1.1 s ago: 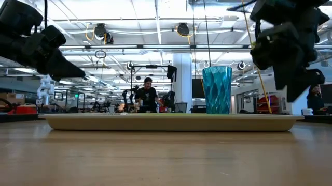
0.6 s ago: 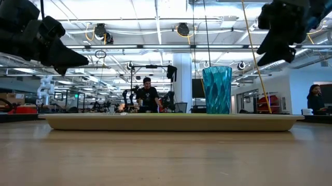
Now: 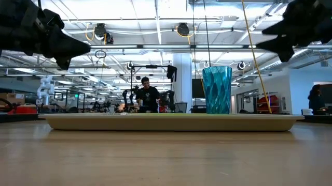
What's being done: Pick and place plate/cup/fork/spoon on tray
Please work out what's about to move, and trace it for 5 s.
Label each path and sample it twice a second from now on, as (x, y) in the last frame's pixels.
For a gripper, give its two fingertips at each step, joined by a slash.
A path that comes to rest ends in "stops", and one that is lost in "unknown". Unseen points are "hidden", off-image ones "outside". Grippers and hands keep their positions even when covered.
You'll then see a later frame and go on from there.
robot's left gripper: (90, 51)/(89, 48) (89, 40)/(86, 36) (85, 31)/(82, 27) (80, 28)/(77, 25) (82, 34)/(79, 30) (84, 42)/(83, 39) (84, 46)/(84, 46) stops
robot's right gripper: (261, 34)/(256, 46) (273, 15)/(261, 27) (269, 31)/(258, 42) (268, 33)/(258, 44) (263, 43)/(256, 53) (263, 44)/(256, 54) (263, 47)/(256, 56) (259, 54)/(259, 54) (259, 52)/(259, 52) (258, 49)/(258, 49) (258, 49)/(258, 49)

